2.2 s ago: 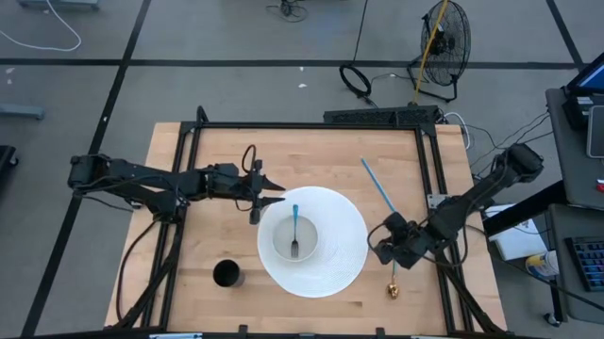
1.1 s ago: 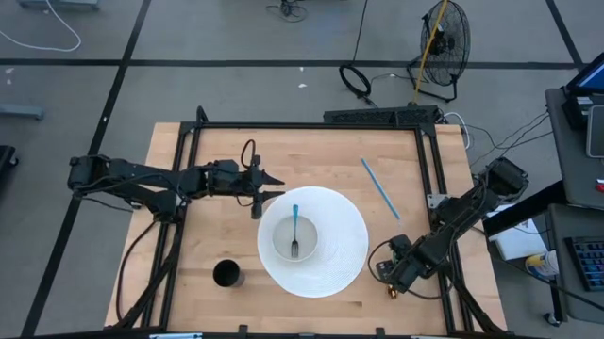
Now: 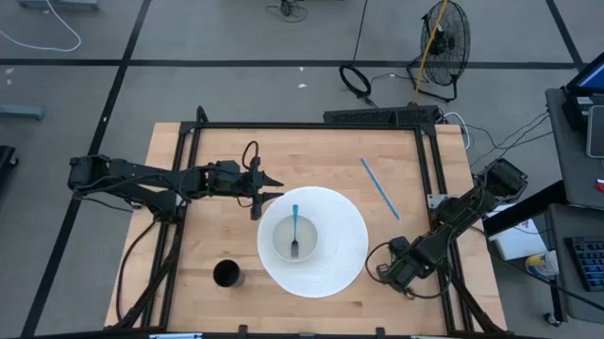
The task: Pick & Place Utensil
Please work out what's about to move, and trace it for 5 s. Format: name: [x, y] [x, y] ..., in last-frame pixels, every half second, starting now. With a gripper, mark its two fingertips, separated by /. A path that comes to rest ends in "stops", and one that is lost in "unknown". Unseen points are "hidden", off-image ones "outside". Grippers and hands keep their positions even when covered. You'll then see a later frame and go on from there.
gold spoon with green handle: [397, 274] [396, 271] [396, 269] [395, 266] [395, 263] [396, 262] [397, 261] [398, 253] [393, 239] [374, 224] [352, 215]
robot's left gripper: [284, 185]/[284, 194] [285, 184]/[286, 192] [286, 181]/[287, 190] [286, 181]/[287, 190] [287, 182]/[287, 190] [286, 183]/[287, 191] [286, 183]/[287, 191] [286, 182]/[287, 191] [287, 181]/[288, 190] [288, 180]/[289, 189] [294, 196]/[293, 205]
robot's right gripper: [402, 272]/[402, 271] [393, 262]/[393, 262] [382, 251]/[382, 251] [390, 260]/[390, 260] [393, 267]/[398, 263] [397, 264]/[400, 263] [401, 257]/[402, 257] [398, 250]/[398, 250] [393, 240]/[393, 240] [373, 222]/[373, 222] [345, 208]/[345, 208]

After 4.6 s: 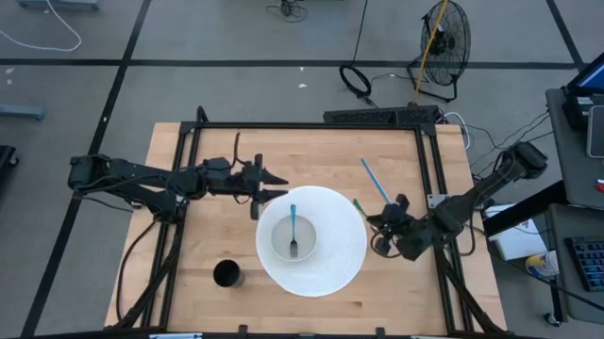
gold spoon with green handle: [370, 221] [347, 213] [331, 210] [327, 207] [325, 205] [321, 205] [317, 205] [308, 210] [295, 219] [290, 220] [286, 220]
robot's left gripper: [289, 183]/[289, 192] [296, 197]/[294, 206] [317, 193]/[316, 207] [321, 190]/[320, 206] [321, 191]/[321, 200] [321, 195]/[321, 196] [321, 195]/[321, 196] [308, 200]/[308, 201] [300, 214]/[300, 214] [293, 212]/[293, 212] [286, 212]/[286, 212]
robot's right gripper: [367, 218]/[367, 218] [342, 207]/[342, 207] [324, 206]/[324, 206] [321, 202]/[321, 202] [320, 202]/[320, 202] [320, 203]/[320, 202] [319, 206]/[320, 201] [323, 215]/[326, 196] [338, 212]/[343, 193] stops

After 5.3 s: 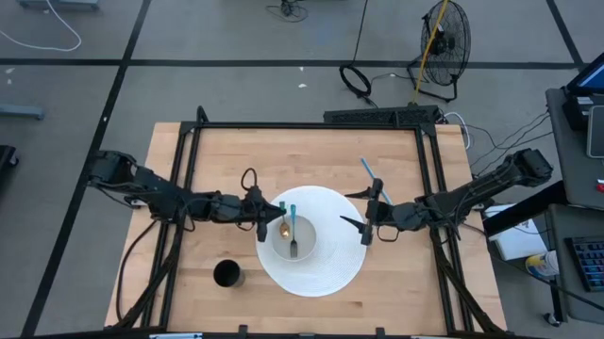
robot's left gripper: [287, 212]/[287, 212] [290, 214]/[290, 215] [289, 210]/[290, 212] [289, 210]/[290, 213] [288, 205]/[290, 213] [289, 196]/[291, 203] [276, 183]/[278, 191] [250, 211]/[249, 220] [237, 231]/[236, 240] [231, 250]/[229, 259] [230, 259]/[228, 268]

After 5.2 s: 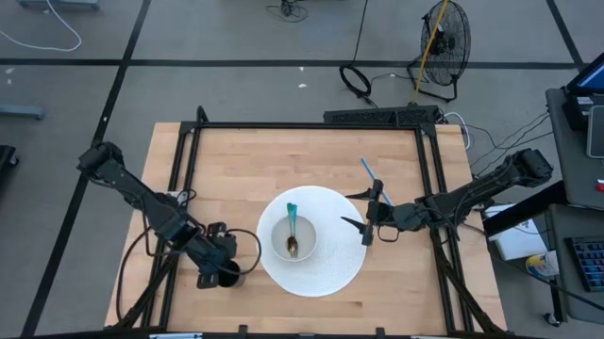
dark gray cup: [228, 274] [226, 274] [225, 257] [223, 225] [231, 197] [257, 176] [297, 192] [305, 165] [307, 154] [308, 160] [306, 162]
robot's left gripper: [230, 261]/[229, 268] [228, 261]/[228, 261] [223, 240]/[223, 240] [220, 211]/[220, 212] [225, 186]/[225, 186] [240, 156]/[240, 156] [293, 175]/[293, 175] [296, 149]/[296, 149] [301, 139]/[301, 139] [302, 146]/[302, 146] [301, 149]/[301, 149]
robot's right gripper: [340, 216]/[345, 197] [340, 216]/[345, 197] [340, 216]/[345, 197] [342, 216]/[346, 198] [342, 216]/[346, 198] [341, 216]/[346, 197] [353, 214]/[357, 195] [371, 213]/[377, 193] stops

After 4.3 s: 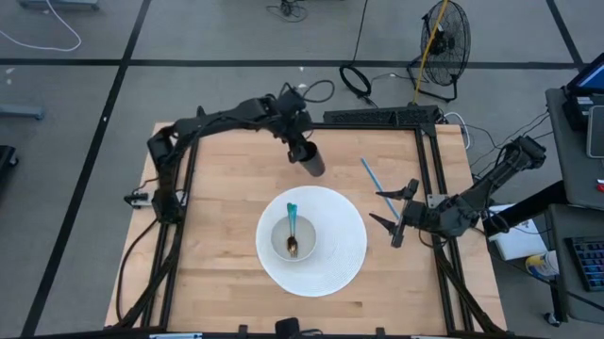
robot's left gripper: [306, 145]/[306, 145] [300, 146]/[300, 146] [301, 150]/[301, 150] [301, 149]/[302, 150] [301, 147]/[302, 150] [301, 143]/[303, 149] [299, 132]/[302, 142] [264, 145]/[264, 157] [241, 172]/[240, 184] [249, 190]/[248, 202] [250, 194]/[249, 206]
robot's right gripper: [370, 212]/[376, 193] [370, 213]/[376, 193] [370, 213]/[376, 194] [370, 213]/[376, 194] [370, 213]/[376, 194] [369, 214]/[376, 195] [369, 212]/[375, 193] [360, 198]/[366, 181] [340, 178]/[344, 161] [316, 143]/[323, 129] [308, 140]/[316, 129]

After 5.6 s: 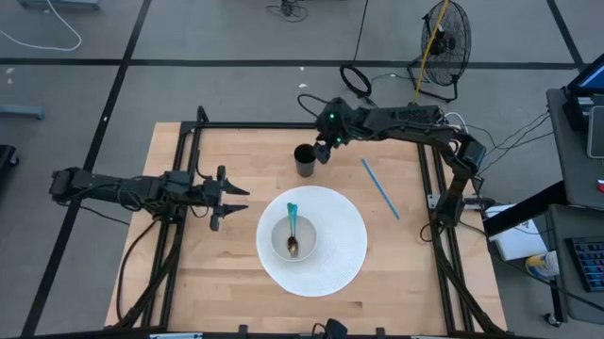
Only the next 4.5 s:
dark gray cup: [305, 160] [305, 160] [305, 160] [309, 162] [316, 165] [324, 167] [331, 170] [334, 193] [337, 220] [335, 230]
robot's right gripper: [308, 150]/[315, 139] [307, 152]/[313, 143] [309, 151]/[312, 146] [313, 147]/[313, 147] [314, 145]/[314, 145] [316, 144]/[316, 143] [331, 149]/[331, 149] [342, 173]/[342, 172] [338, 204]/[338, 204] [334, 214]/[334, 214]

